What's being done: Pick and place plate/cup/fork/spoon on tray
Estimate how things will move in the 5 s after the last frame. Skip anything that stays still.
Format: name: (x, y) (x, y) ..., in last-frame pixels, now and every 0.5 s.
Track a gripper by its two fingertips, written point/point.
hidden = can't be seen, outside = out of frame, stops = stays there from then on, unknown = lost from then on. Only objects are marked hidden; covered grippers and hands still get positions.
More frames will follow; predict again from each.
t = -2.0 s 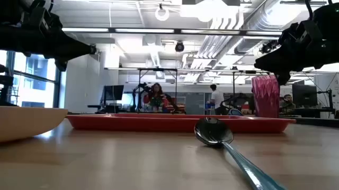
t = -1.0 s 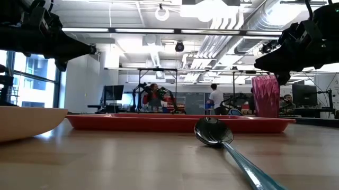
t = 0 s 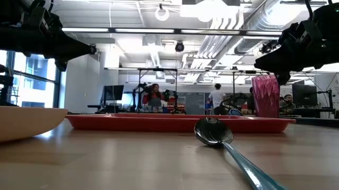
robot's left gripper: (92, 51)/(92, 50) (92, 51)/(92, 50) (92, 51)/(92, 50) (92, 51)/(92, 50) (93, 44)/(92, 42) (92, 31)/(92, 28) (83, 4)/(83, 2) (84, 15)/(84, 9) (90, 19)/(93, 15) (90, 44)/(94, 42) (84, 69)/(89, 68)
robot's right gripper: (255, 63)/(254, 66) (255, 63)/(254, 66) (255, 63)/(254, 66) (255, 63)/(254, 66) (255, 63)/(254, 66) (255, 63)/(254, 66) (255, 59)/(253, 63) (254, 55)/(253, 59) (254, 45)/(252, 49) (255, 26)/(253, 31) (254, 24)/(252, 29)

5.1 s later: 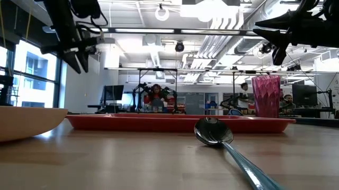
fork with pink handle: hidden hidden hidden hidden hidden hidden (73, 113) (99, 87) (115, 73) (119, 71) (120, 80)
robot's left gripper: (81, 73)/(86, 73) (72, 89)/(78, 90) (65, 104)/(71, 106) (63, 111)/(70, 113) (61, 118)/(66, 120) (66, 120)/(67, 120) (71, 115)/(72, 115) (100, 86)/(100, 86) (131, 60)/(131, 60) (123, 70)/(123, 70) (123, 66)/(124, 66)
robot's right gripper: (254, 25)/(252, 30) (253, 29)/(252, 34) (253, 29)/(252, 34) (253, 29)/(252, 34) (253, 29)/(252, 34) (253, 29)/(252, 34) (253, 29)/(252, 34) (252, 32)/(251, 37) (251, 35)/(250, 40) (251, 35)/(250, 40) (250, 39)/(250, 44)

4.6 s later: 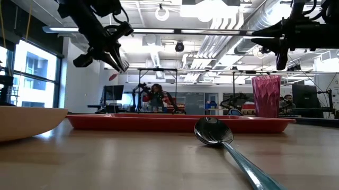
fork with pink handle: (120, 71) (120, 82) (121, 93) (119, 105) (117, 112) (117, 113) (117, 114) (118, 118) stops
robot's left gripper: (123, 72)/(123, 72) (124, 69)/(124, 69) (122, 94)/(122, 94) (118, 108)/(119, 108) (114, 117)/(115, 117) (114, 117)/(115, 117) (114, 117)/(116, 117) (112, 116)/(118, 116) (120, 90)/(125, 89) (122, 59)/(125, 57) (121, 53)/(124, 50)
robot's right gripper: (251, 35)/(250, 40) (250, 41)/(250, 45) (250, 42)/(250, 46) (250, 42)/(250, 47) (250, 42)/(250, 47) (250, 44)/(250, 49) (250, 44)/(250, 49) (250, 44)/(250, 48) (252, 19)/(252, 24) (256, 27)/(258, 29) (258, 44)/(262, 45)

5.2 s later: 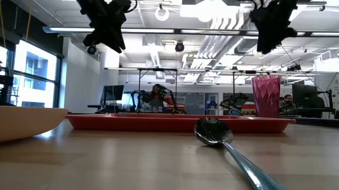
pink faceted cup: (266, 97) (267, 97) (269, 97) (270, 97) (248, 70) (233, 63) (229, 72) (227, 82) (226, 92) (226, 94) (225, 94)
robot's right gripper: (257, 53)/(262, 55) (255, 69)/(260, 70) (256, 81)/(260, 81) (260, 82)/(260, 82) (241, 53)/(241, 53) (229, 41)/(229, 41) (224, 62)/(224, 62) (222, 69)/(222, 69) (219, 72)/(219, 72) stops

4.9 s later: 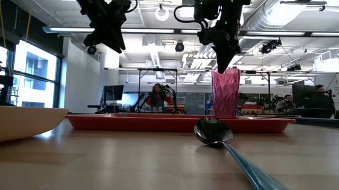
peach plate: (21, 123) (21, 123) (21, 123) (21, 123) (21, 123) (21, 123) (21, 123) (21, 123) (21, 123) (21, 123) (38, 105)
robot's left gripper: (121, 53)/(124, 51) (121, 53)/(124, 51) (121, 54)/(123, 51) (109, 57)/(112, 53) (72, 68)/(68, 64) (26, 87)/(13, 83) (11, 100)/outside (5, 111)/outside (12, 114)/outside (7, 120)/outside outside
robot's right gripper: (219, 74)/(219, 74) (217, 73)/(219, 73) (208, 55)/(211, 56) (196, 24)/(198, 26) (192, 9)/(194, 12) stops

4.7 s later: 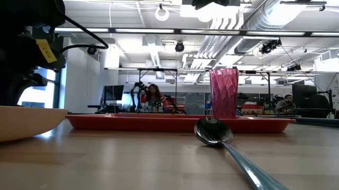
peach plate: (21, 123) (49, 94) (77, 64) (108, 41) (150, 43) (182, 52) (175, 86) (174, 106) (178, 111) (182, 111) (185, 111)
robot's left gripper: (4, 119)/(3, 119) outside (24, 100)/(24, 100) (108, 68)/(108, 68) (139, 46)/(139, 46) (148, 64)/(148, 64) (139, 90)/(139, 90) (137, 104)/(137, 104) (140, 107)/(140, 107) (142, 107)/(142, 107) (144, 107)/(144, 107)
robot's right gripper: (192, 7)/(194, 10) (192, 7)/(194, 10) (191, 6)/(193, 9) (191, 8)/(193, 11) outside outside outside stops

